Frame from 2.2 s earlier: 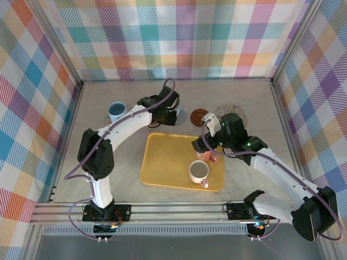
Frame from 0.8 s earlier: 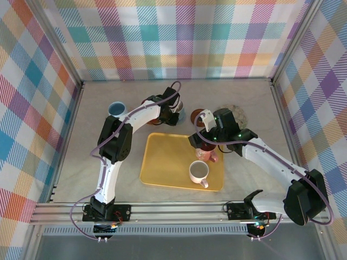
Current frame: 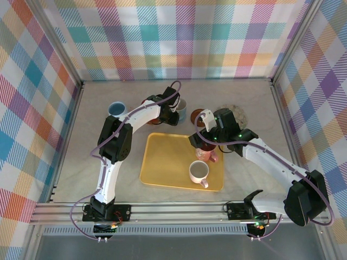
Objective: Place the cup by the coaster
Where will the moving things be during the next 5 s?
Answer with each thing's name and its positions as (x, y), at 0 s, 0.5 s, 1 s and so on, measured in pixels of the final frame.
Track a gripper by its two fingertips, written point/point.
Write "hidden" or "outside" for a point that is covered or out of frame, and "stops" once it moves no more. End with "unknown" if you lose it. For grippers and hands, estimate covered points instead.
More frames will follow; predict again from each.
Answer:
robot's left gripper: (169, 120)/(174, 122) (166, 118)/(176, 121) (160, 96)/(178, 102) (153, 111)/(170, 119) (152, 128)/(167, 138) (152, 135)/(166, 145) (154, 136)/(167, 147) stops
robot's right gripper: (191, 137)/(206, 127) (192, 138)/(207, 128) (198, 132)/(214, 123) (207, 142)/(224, 137) (209, 149)/(224, 147) (210, 156)/(223, 156) (209, 160)/(220, 159) (207, 160)/(216, 159) (207, 158)/(214, 156) stops

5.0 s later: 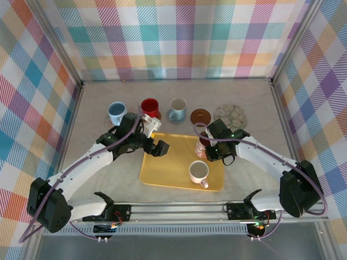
pink patterned mug: (205, 145) (203, 135) (202, 118) (202, 116) (202, 113) stops
robot's left gripper: (154, 136)/(168, 146) (153, 132)/(167, 142) (154, 125)/(169, 136) (159, 122)/(173, 133) (161, 121)/(175, 132) (161, 121)/(175, 132) (162, 121)/(176, 131) (162, 121)/(176, 131) (162, 121)/(176, 131) (159, 117)/(174, 128) (155, 126)/(169, 139)
robot's right gripper: (209, 156)/(212, 155) (209, 146)/(212, 145) (208, 130)/(211, 128) (207, 123)/(211, 121) (206, 119)/(209, 118) (205, 121)/(208, 120) (206, 120)/(209, 119) (206, 120)/(209, 118) (205, 117)/(210, 115) (207, 111)/(216, 107) (205, 134)/(223, 125)

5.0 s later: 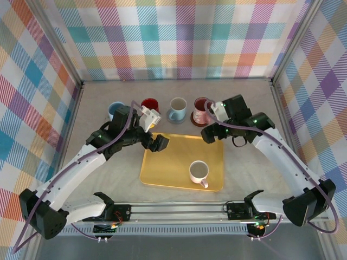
plain pale pink mug: (199, 173) (199, 173) (199, 173) (199, 173) (199, 172) (198, 171) (198, 169) (197, 166) (197, 162) (201, 151) (209, 137)
robot's left gripper: (155, 126)/(169, 139) (153, 134)/(166, 148) (150, 143)/(163, 157) (150, 146)/(162, 160) (149, 145)/(162, 159) (150, 145)/(163, 158) (150, 144)/(163, 158) (151, 144)/(163, 158) (152, 143)/(165, 156) (154, 140)/(167, 153) (163, 130)/(176, 143)
robot's right gripper: (205, 134)/(223, 125) (203, 161)/(220, 152) (200, 179)/(218, 171) (197, 188)/(215, 180) (197, 186)/(211, 180) (197, 181)/(207, 177) (197, 181)/(205, 177) (199, 179)/(203, 177) (200, 176)/(203, 175) (206, 166)/(208, 165) (212, 146)/(215, 145)

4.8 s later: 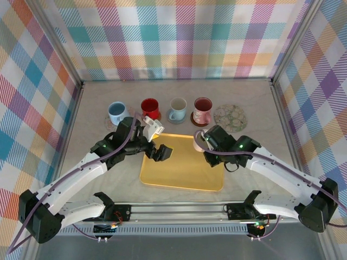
plain pale pink mug: (204, 141) (216, 131) (228, 121) (234, 112) stops
robot's left gripper: (160, 136)/(172, 149) (168, 124)/(181, 138) (178, 122)/(190, 134) (181, 126)/(193, 137) (183, 127)/(196, 139) (183, 129)/(195, 141) (182, 129)/(195, 141) (184, 128)/(197, 140) (175, 115)/(191, 127) (140, 105)/(161, 112) (98, 125)/(120, 122)
robot's right gripper: (208, 155)/(211, 154) (218, 138)/(221, 137) (233, 129)/(236, 128) (234, 124)/(237, 124) (231, 122)/(234, 122) (232, 124)/(234, 124) (232, 124)/(234, 124) (230, 119)/(238, 119) (230, 110)/(250, 110) (225, 117)/(244, 113) (233, 124)/(252, 125)

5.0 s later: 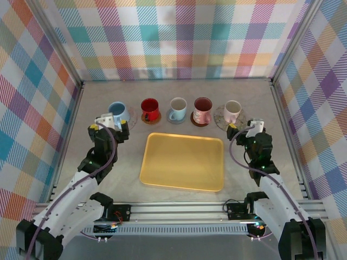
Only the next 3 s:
robot's left gripper: (98, 124)/(121, 121) (98, 135)/(118, 131) (99, 135)/(118, 130) (104, 132)/(122, 128) (107, 129)/(125, 126) (108, 129)/(126, 126) (111, 128)/(129, 126)
robot's right gripper: (232, 124)/(252, 125) (245, 127)/(264, 132) (241, 127)/(261, 130) (237, 125)/(256, 127) (231, 127)/(250, 127) (233, 124)/(251, 125) (233, 124)/(251, 125)

